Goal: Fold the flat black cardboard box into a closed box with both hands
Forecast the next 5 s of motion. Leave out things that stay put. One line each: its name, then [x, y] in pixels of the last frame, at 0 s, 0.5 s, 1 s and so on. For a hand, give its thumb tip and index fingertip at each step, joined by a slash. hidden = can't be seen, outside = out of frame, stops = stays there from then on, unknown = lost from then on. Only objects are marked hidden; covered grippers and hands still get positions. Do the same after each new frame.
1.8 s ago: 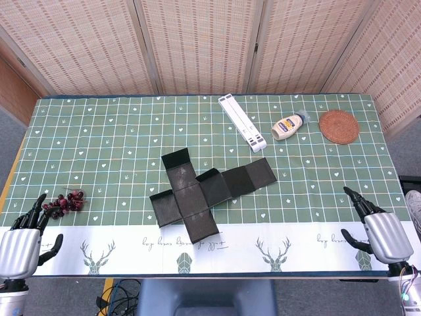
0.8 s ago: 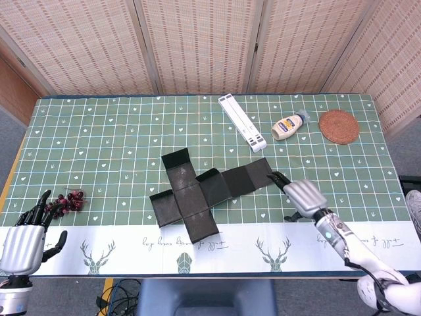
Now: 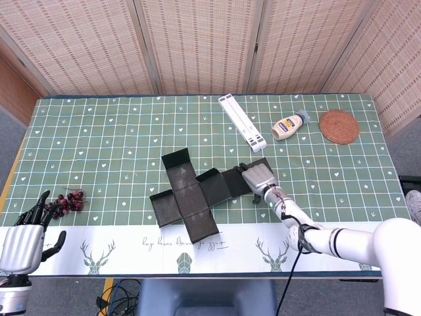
black cardboard box: [205, 193] [205, 193] [205, 192] [214, 190] [219, 190] [218, 191] [215, 192] [214, 192] [213, 191] [216, 191] [217, 197]
left robot hand: [64, 232]/[60, 205] [59, 233]/[55, 206] [58, 232]/[53, 205] [79, 215]/[79, 192] [113, 201]/[117, 177] [131, 200]/[140, 169] [143, 203]/[155, 167] [152, 202]/[164, 167] [164, 203]/[174, 168] [174, 211]/[185, 171] [186, 215]/[193, 172]
right robot hand: [254, 201]/[236, 168] [245, 199]/[225, 167] [242, 197]/[224, 168] [248, 199]/[235, 169] [252, 201]/[241, 170] [252, 201]/[238, 169] [250, 201]/[234, 168] [248, 201]/[232, 168] [247, 201]/[231, 168] [248, 201]/[231, 169] [246, 202]/[226, 172]

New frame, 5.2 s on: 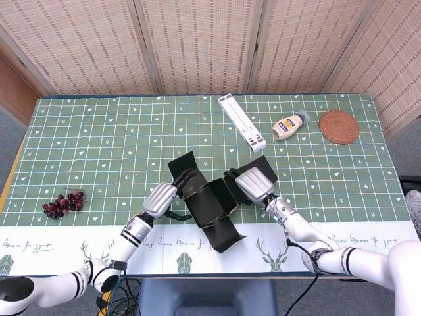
black cardboard box: [218, 200] [218, 205] [218, 209] [218, 212] [216, 215] [215, 215] [214, 213] [214, 210] [211, 206] [201, 197] [190, 184]
left robot hand: [191, 217]/[195, 173] [193, 219]/[194, 176] [194, 224]/[196, 182] [196, 230]/[201, 189] [196, 236]/[204, 197] [196, 240]/[205, 202] [197, 240]/[202, 205] [197, 239]/[199, 205] [195, 236]/[196, 202] [186, 227]/[183, 194] [174, 211]/[170, 181]
right robot hand: [245, 202]/[224, 174] [238, 205]/[219, 182] [233, 208]/[214, 190] [230, 211]/[210, 195] [228, 213]/[206, 200] [226, 213]/[203, 202] [222, 211]/[200, 199] [221, 210]/[197, 196] [223, 209]/[196, 191] [234, 203]/[206, 172] [257, 196]/[239, 157]

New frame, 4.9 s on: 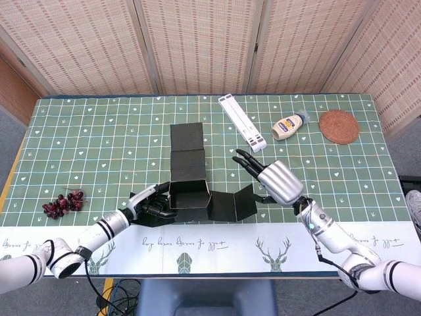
black cardboard box: [191, 186] [185, 174] [182, 169] [180, 174] [183, 184] [185, 187] [190, 194] [196, 200] [198, 200] stops
left robot hand: [176, 214]/[172, 184] [168, 199]/[162, 171] [165, 192]/[159, 166] [166, 200]/[161, 172] [173, 215]/[168, 183] [177, 222]/[173, 187] [181, 229]/[179, 194] [184, 235]/[185, 199] [185, 236]/[188, 200] stops
right robot hand: [254, 197]/[233, 158] [263, 195]/[256, 153] [253, 195]/[247, 153] [237, 199]/[225, 156] [225, 203]/[208, 171] [220, 209]/[199, 182] [216, 219]/[193, 198] [215, 226]/[193, 210] [215, 230]/[194, 217] stops

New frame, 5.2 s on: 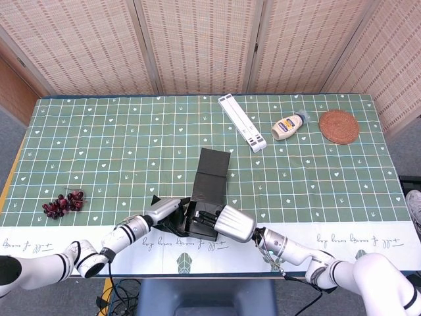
left robot hand: [187, 235]/[191, 199] [188, 236]/[192, 199] [189, 236]/[193, 200] [190, 236]/[194, 200] [191, 237]/[195, 201] [192, 237]/[195, 202] [192, 237]/[195, 202] [193, 237]/[196, 202] [194, 234]/[197, 199] [193, 232]/[196, 195] [190, 229]/[196, 187]
right robot hand: [214, 230]/[193, 219] [214, 232]/[195, 221] [215, 233]/[196, 222] [215, 233]/[197, 224] [216, 235]/[200, 227] [216, 236]/[202, 229] [217, 237]/[203, 230] [218, 237]/[205, 230] [221, 234]/[207, 226] [226, 226]/[204, 212] [245, 222]/[224, 200]

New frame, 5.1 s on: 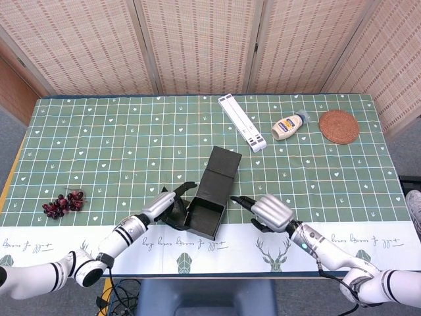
black cardboard box: [205, 196] [200, 197] [185, 197] [185, 196] [184, 197] [187, 186] [205, 171] [215, 166] [208, 173] [205, 178] [203, 180]
left robot hand: [189, 228]/[197, 185] [181, 222]/[186, 176] [172, 220]/[177, 172] [170, 220]/[176, 172] [166, 218]/[169, 170] [155, 208]/[151, 159] [145, 198]/[136, 151] [149, 195]/[142, 149] [167, 200]/[169, 153] [170, 203]/[174, 156] [158, 204]/[160, 157]
right robot hand: [252, 221]/[231, 197] [244, 216]/[225, 196] [227, 210]/[210, 184] [227, 227]/[216, 188] [211, 231]/[208, 190] [206, 220]/[211, 183] [219, 206]/[231, 174] [226, 202]/[241, 171] [219, 210]/[233, 177] [215, 215]/[228, 180] [216, 217]/[229, 182]

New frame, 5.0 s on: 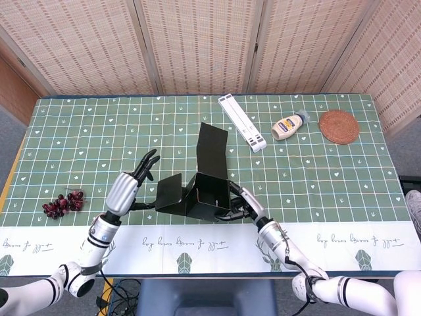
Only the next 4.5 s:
black cardboard box: [203, 180] [203, 180] [201, 182] [201, 181] [198, 181] [193, 185] [194, 188] [195, 190] stops
left robot hand: [158, 204]/[160, 157] [164, 203]/[168, 155] [169, 209]/[174, 161] [180, 208]/[185, 165] [181, 211]/[192, 190] [181, 217]/[193, 200] [180, 225]/[194, 209] [182, 230]/[196, 215] [186, 232]/[198, 218] [186, 232]/[198, 219]
right robot hand: [216, 217]/[229, 182] [214, 218]/[227, 183] [212, 221]/[224, 185] [210, 223]/[220, 187] [207, 222]/[215, 186] [205, 223]/[211, 189] [207, 226]/[211, 192] [209, 229]/[213, 194] stops

